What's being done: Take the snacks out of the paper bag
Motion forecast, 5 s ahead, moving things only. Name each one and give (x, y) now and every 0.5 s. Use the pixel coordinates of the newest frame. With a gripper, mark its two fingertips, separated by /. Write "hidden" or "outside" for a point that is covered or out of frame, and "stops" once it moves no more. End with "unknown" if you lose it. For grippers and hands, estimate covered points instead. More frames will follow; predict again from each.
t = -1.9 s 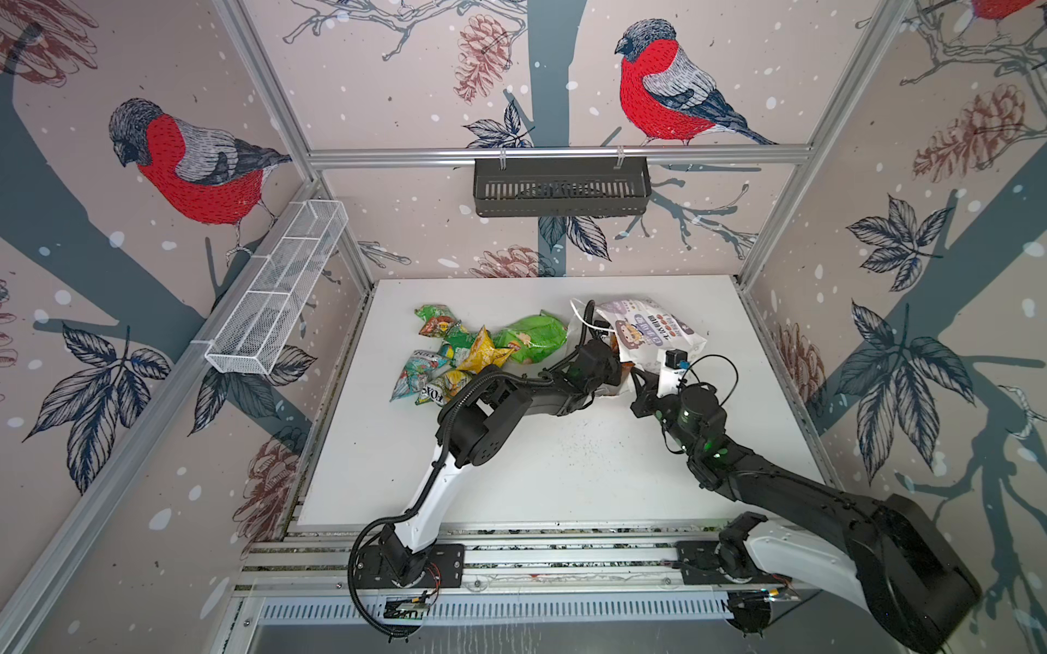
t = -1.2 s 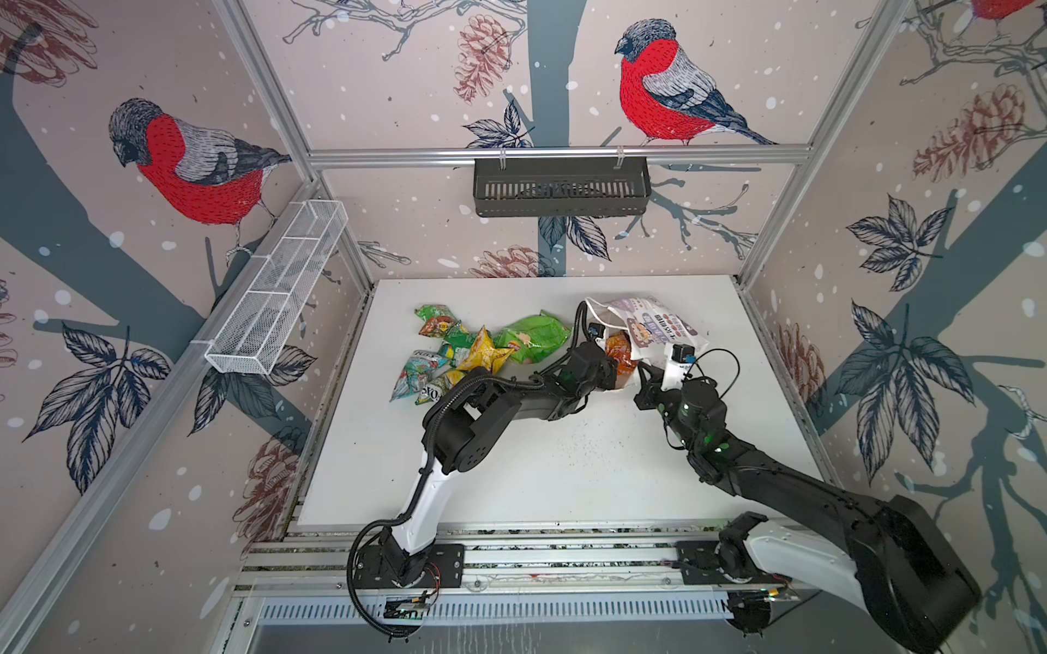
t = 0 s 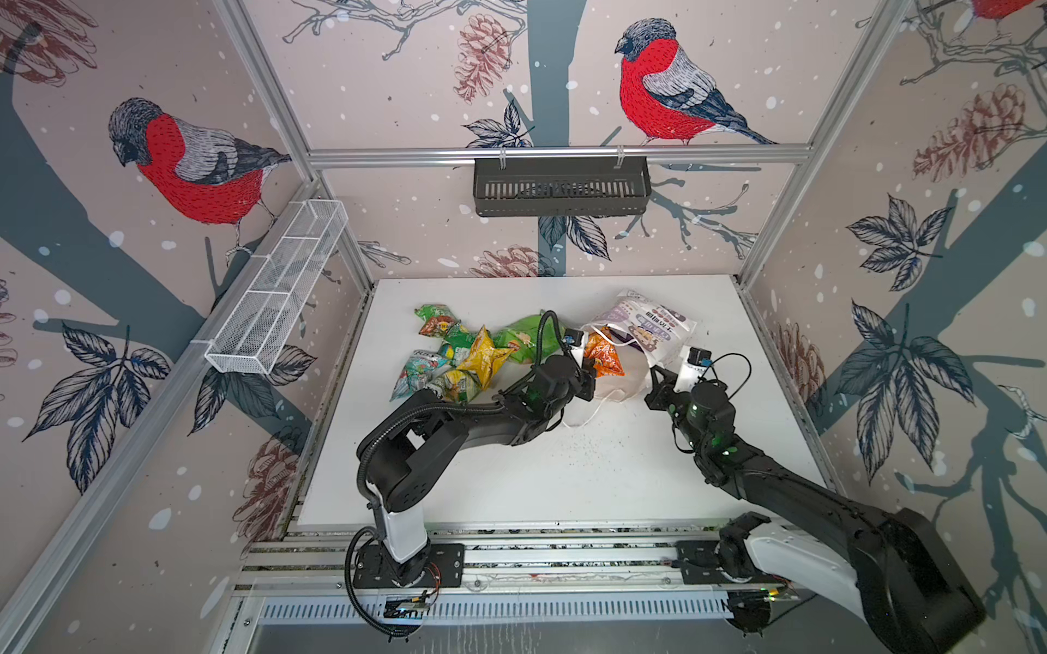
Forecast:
orange snack packet: (599, 355) (569, 350) (514, 334) (464, 351) (456, 368) (468, 388) (478, 403) (481, 406) stops
yellow snack packet: (484, 355) (484, 355) (484, 355) (487, 356) (490, 354) (495, 357) (498, 368) stops
robot's left gripper: (593, 361)/(594, 361) (563, 359)/(564, 360) (507, 345)/(509, 345) (455, 361)/(456, 360) (441, 366)/(457, 359) (483, 350)/(512, 350) (518, 364)/(546, 370) (553, 394)/(578, 408) (590, 405)/(609, 424) (615, 395)/(634, 415) (622, 376)/(646, 397)
robot's right gripper: (652, 367)/(653, 367) (653, 367)/(654, 367) (653, 364)/(654, 364) (657, 365)/(658, 365) (657, 366)/(658, 366) (663, 385)/(665, 385) (676, 393)/(677, 393) (670, 382)/(672, 382) stops

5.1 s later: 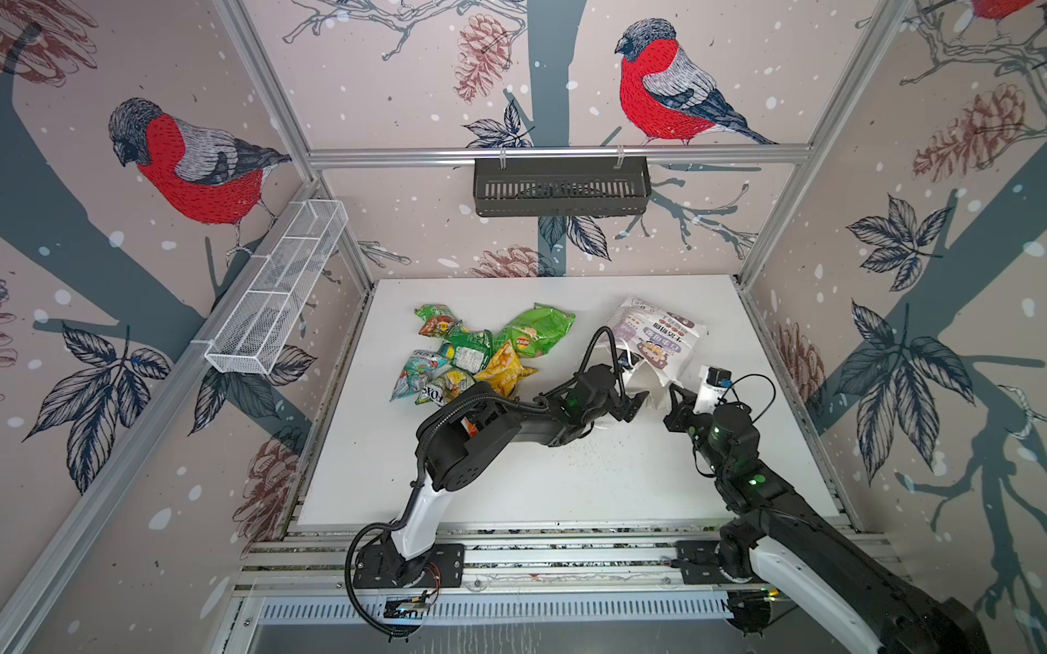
robot's left gripper: (621, 371)/(647, 393) (621, 355)/(652, 379) (626, 354)/(658, 376) (628, 349)/(660, 373) (632, 353)/(663, 375) (623, 365)/(654, 388) (617, 366)/(647, 389) (619, 357)/(651, 381) (619, 358)/(650, 382) (621, 363)/(651, 388) (625, 364)/(654, 388)
robot's right gripper: (670, 386)/(672, 386) (664, 381)/(666, 381) (656, 379)/(657, 379) (655, 381)/(656, 380) (656, 382)/(657, 382) (655, 381)/(656, 381) (658, 377)/(659, 377) (651, 379)/(669, 379) (644, 364)/(668, 362) (647, 357)/(665, 356) (653, 355)/(655, 355)

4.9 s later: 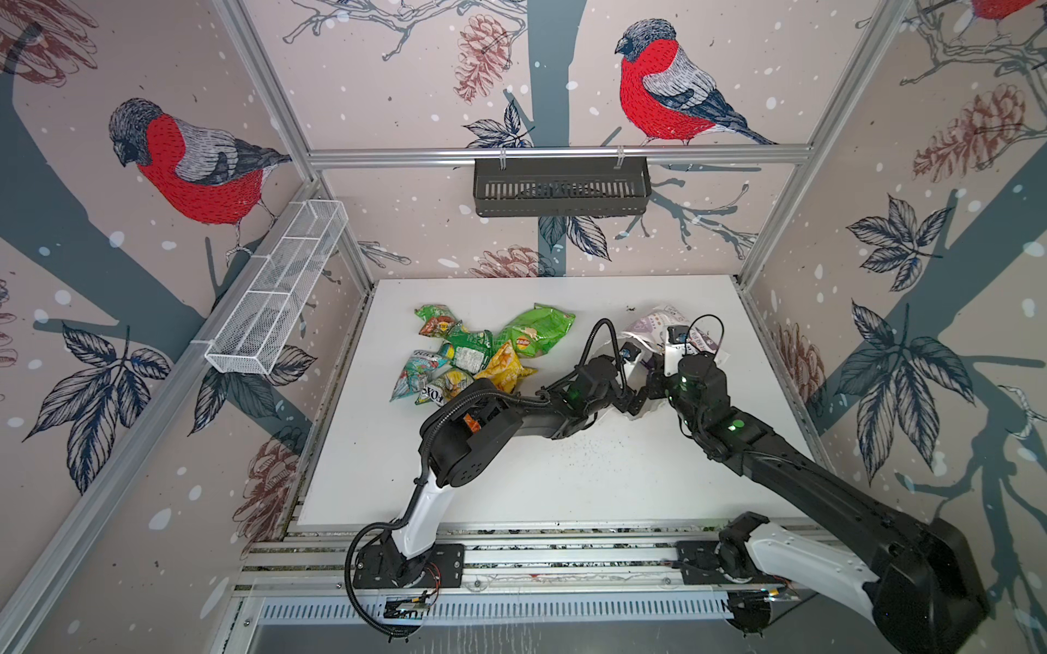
robot's left gripper: (625, 363)/(654, 387) (628, 371)/(654, 394) (637, 367)/(665, 391) (650, 357)/(680, 381) (658, 375)/(662, 377) (649, 376)/(651, 377) (637, 374)/(639, 375) (632, 369)/(655, 387) (637, 377)/(662, 395) (635, 386)/(637, 388) (624, 389)/(627, 391)

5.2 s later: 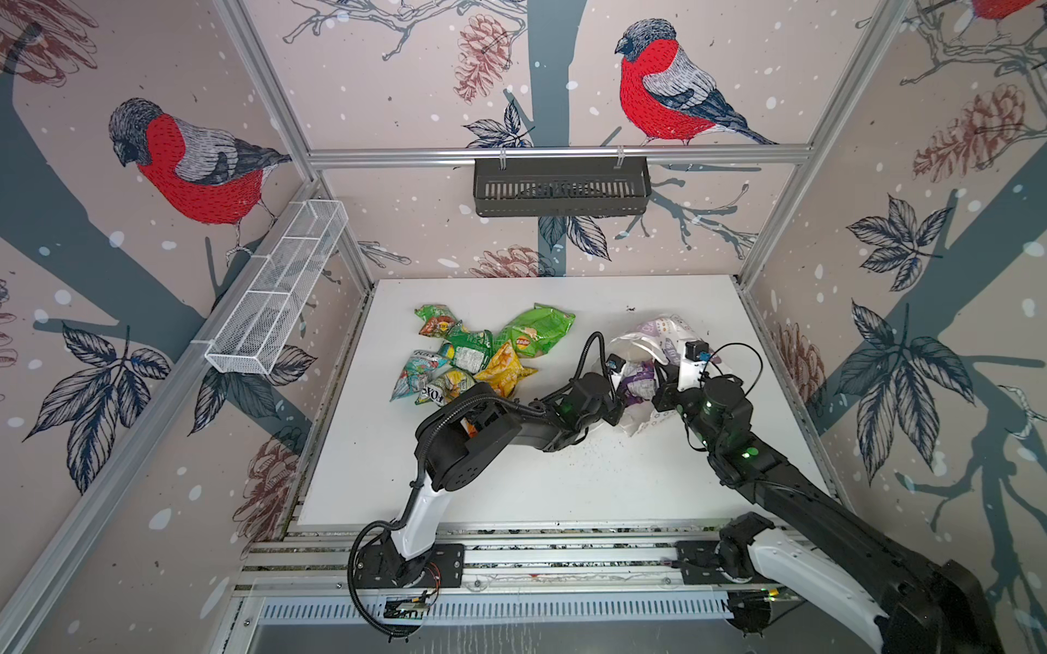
printed white paper bag: (651, 371) (650, 371) (648, 371) (649, 368) (649, 367) (653, 357) (666, 346) (681, 335) (690, 334) stops
purple snack packet: (638, 381) (628, 377) (617, 370) (587, 360) (531, 341) (492, 333) (486, 340) (486, 350) stops
robot's left gripper: (623, 387)/(626, 389) (617, 387)/(620, 389) (592, 377)/(594, 379) (561, 373)/(565, 374) (510, 359)/(514, 360) (467, 351)/(470, 351) (466, 354)/(474, 352) (448, 345)/(486, 340) (435, 355)/(476, 353) (413, 371)/(455, 365) (401, 390)/(442, 384)
robot's right gripper: (655, 362)/(657, 362) (658, 362)/(659, 362) (660, 360)/(662, 360) (664, 353)/(666, 353) (665, 352)/(667, 352) (661, 345)/(663, 345) (659, 330)/(670, 331) (651, 320)/(693, 326) (682, 341)/(726, 352) (718, 365)/(763, 386) (721, 365)/(764, 385)

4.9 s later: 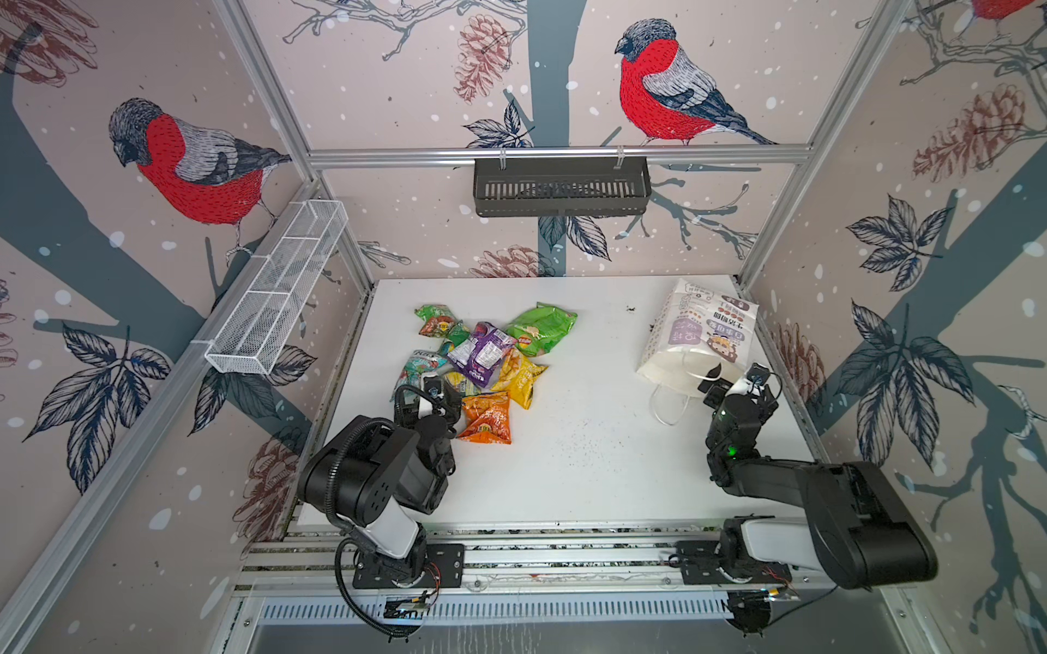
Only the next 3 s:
robot's left gripper: (403, 389)/(444, 385) (399, 389)/(441, 384) (396, 366)/(438, 359) stops

